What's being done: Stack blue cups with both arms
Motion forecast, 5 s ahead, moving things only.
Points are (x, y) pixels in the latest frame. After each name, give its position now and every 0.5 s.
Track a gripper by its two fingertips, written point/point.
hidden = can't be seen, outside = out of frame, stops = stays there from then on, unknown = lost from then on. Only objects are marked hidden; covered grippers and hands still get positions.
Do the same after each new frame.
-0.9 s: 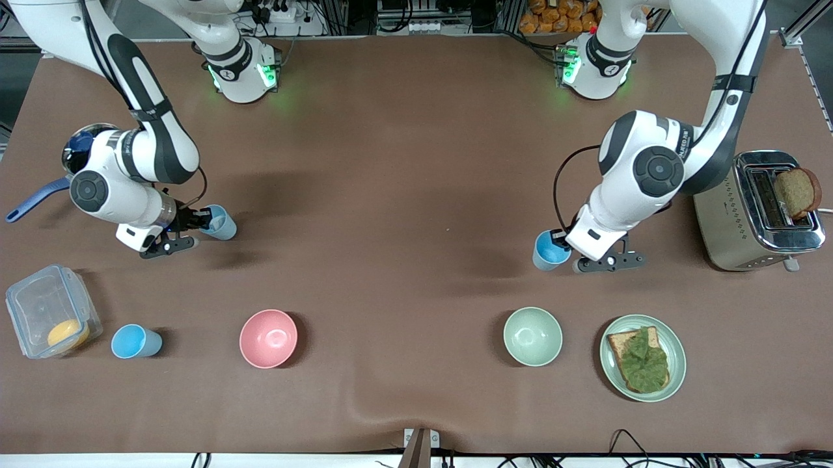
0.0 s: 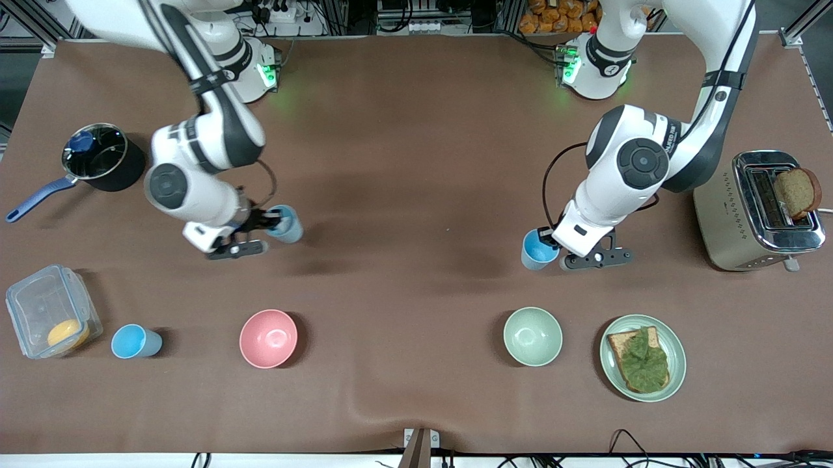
pale blue cup: (285, 224) (341, 212) (366, 210) stops
bright blue cup: (539, 250) (538, 250) (538, 250) (535, 251) (490, 238) (418, 214) (373, 201) (367, 203) stops
robot's left gripper: (554, 247)/(555, 247) (552, 246)/(554, 246) (552, 246)/(553, 246) (552, 248)/(553, 247) (500, 228)/(501, 228) (406, 186)/(407, 185) (382, 190)/(383, 190) (376, 192)/(377, 191) (370, 199)/(386, 192) (419, 228)/(458, 212) (556, 236)/(605, 226)
robot's right gripper: (271, 226)/(272, 226) (339, 210)/(340, 210) (356, 208)/(358, 209) (337, 213)/(363, 216) (231, 216)/(271, 218) (113, 204)/(158, 200) (67, 206)/(114, 199) (54, 211)/(102, 203) (60, 212)/(108, 203) (64, 215)/(114, 205) (47, 215)/(102, 204)

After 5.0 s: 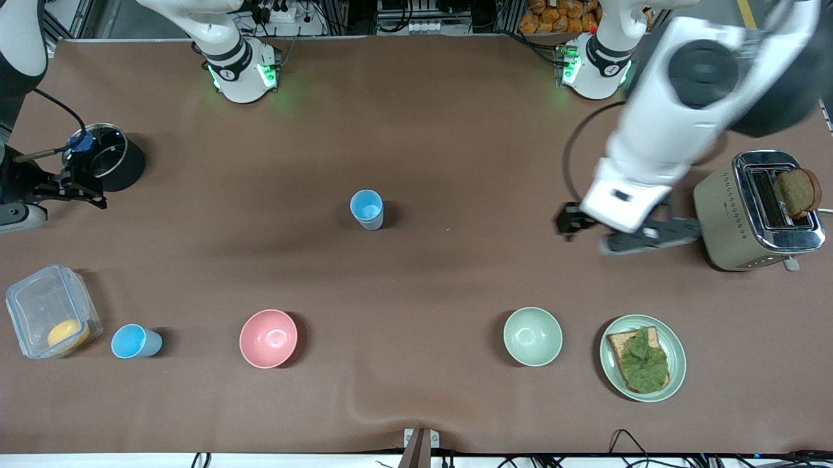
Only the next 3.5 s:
robot's left gripper: (567, 238)/(617, 228) (658, 235)/(711, 233) (662, 227)/(717, 226) (672, 216)/(729, 216) (698, 208)/(756, 209) (700, 189)/(758, 191) (699, 177)/(756, 179) (693, 169)/(748, 172)

